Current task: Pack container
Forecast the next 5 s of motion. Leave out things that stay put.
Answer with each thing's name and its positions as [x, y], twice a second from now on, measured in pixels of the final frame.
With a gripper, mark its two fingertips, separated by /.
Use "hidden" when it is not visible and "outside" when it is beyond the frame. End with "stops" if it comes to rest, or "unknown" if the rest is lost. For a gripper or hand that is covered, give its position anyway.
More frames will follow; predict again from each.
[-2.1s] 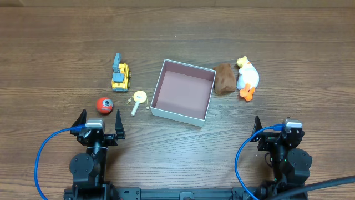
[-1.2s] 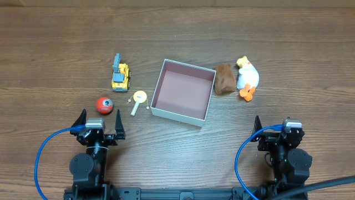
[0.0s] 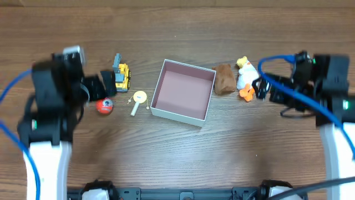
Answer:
brown plush toy: [225, 79] [225, 79] [225, 79] [225, 79] [225, 79] [224, 79] [224, 79] [221, 81] [229, 83] [195, 83] [171, 85]
robot's left gripper: [82, 81]/[113, 75] [94, 90]/[121, 84] stops
robot's right gripper: [253, 84]/[280, 90] [218, 79]/[239, 86] [209, 86]/[220, 89] [198, 82]/[210, 82] [191, 82]/[209, 78] [190, 86]/[209, 79] [227, 57]/[252, 59] [211, 79]/[227, 80] [227, 81]/[229, 81] [193, 76]/[195, 76] [164, 83]/[166, 83]

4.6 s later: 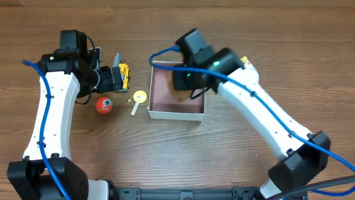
white box with pink interior: [177, 91] [177, 91] [177, 91] [177, 91] [177, 91] [177, 91] [177, 91] [177, 91] [177, 91] [179, 91] [187, 91]
brown plush toy: [180, 86] [169, 85] [164, 83] [165, 82] [165, 82] [165, 82] [165, 82] [165, 82] [165, 82] [166, 82] [172, 84]
white plush duck: [247, 78] [247, 78] [247, 78] [247, 78] [247, 78] [231, 79] [205, 82] [182, 82] [179, 73] [187, 75] [194, 81]
robot's right gripper: [180, 82]/[182, 81] [161, 83]/[167, 84] [158, 81]/[177, 82] [230, 46]/[258, 55] [243, 64]/[265, 73] [246, 79]/[254, 82] [250, 68]/[253, 69] [186, 88]/[188, 85] [188, 71]/[189, 68] [194, 79]/[195, 77] [189, 94]/[204, 75]

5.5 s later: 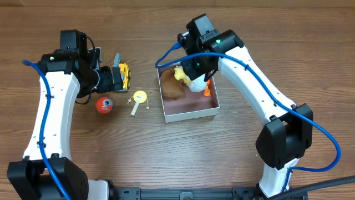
white box with pink interior: [188, 91] [188, 90] [186, 89] [186, 88] [186, 88] [186, 87] [187, 87] [187, 87] [178, 88] stops
brown plush toy: [172, 84] [172, 83] [171, 83] [170, 82] [170, 82] [171, 82] [174, 84] [174, 84] [167, 81] stops
robot's left gripper: [94, 90]/[122, 84] [94, 91]/[122, 84] [94, 91]/[122, 84] [94, 90]/[122, 84] [94, 91]/[122, 84] [94, 91]/[122, 84] [94, 90]/[122, 84] [94, 90]/[122, 84] [94, 90]/[122, 84] [94, 91]/[122, 84] [96, 82]/[123, 76]
robot's right gripper: [186, 73]/[195, 68] [185, 77]/[185, 77] [184, 80]/[184, 80] [187, 61]/[194, 61] [186, 65]/[187, 65] [183, 74]/[183, 74] [182, 58]/[199, 58] [235, 75]/[235, 75] [206, 102]/[206, 102] [224, 84]/[224, 84] [261, 57]/[282, 59]

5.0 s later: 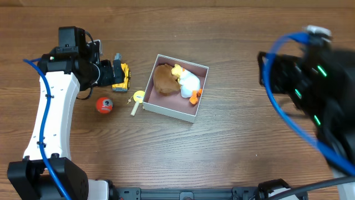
yellow toy excavator: [120, 75] [120, 75] [121, 75] [121, 75] [121, 76] [121, 76] [121, 76] [120, 64] [119, 53] [160, 66] [184, 93]
robot's left gripper: [96, 82]/[123, 76] [82, 60]/[112, 60] [106, 71]/[131, 74] [114, 76]/[132, 78] [109, 69]/[125, 70] [107, 73]/[128, 71] [110, 78]/[128, 77] [113, 77]/[124, 76] [105, 60]/[118, 61] [171, 58]/[179, 66] [180, 90]/[183, 99]
robot's right gripper: [261, 57]/[282, 59] [277, 93]/[314, 95] [276, 95]/[313, 97] stops

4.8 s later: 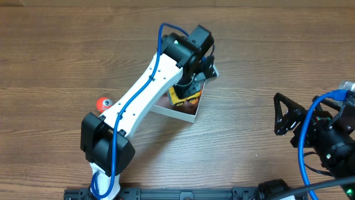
yellow toy excavator: [186, 93] [181, 93] [176, 98] [175, 103] stops
robot's left gripper: [183, 85]/[187, 95] [178, 85]/[180, 95] [175, 90]/[175, 99] [174, 97]/[174, 106] [168, 75]/[173, 101] [128, 68]/[155, 79] [96, 89]/[125, 84] [76, 108]/[110, 102] [90, 113]/[117, 109] [96, 108]/[114, 106] [100, 110]/[107, 109]

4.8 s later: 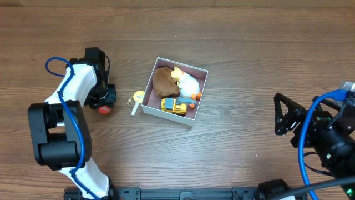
yellow toy excavator: [176, 106] [176, 106] [176, 106] [177, 106] [177, 106] [177, 106] [177, 106] [177, 106] [179, 106] [186, 106] [186, 106]
red ball with eye: [104, 105] hidden hidden hidden [153, 102] [154, 104] [154, 104] [154, 104] [155, 105] [163, 109] [163, 109]
robot's left gripper: [102, 107]/[108, 107] [114, 75]/[122, 76] [171, 82]/[176, 87] [151, 89]/[160, 98] [144, 89]/[165, 106] [101, 80]/[132, 84] [101, 90]/[130, 91] [122, 91]/[122, 91] [145, 100]/[145, 100] [151, 105]/[151, 105] [125, 104]/[140, 105]

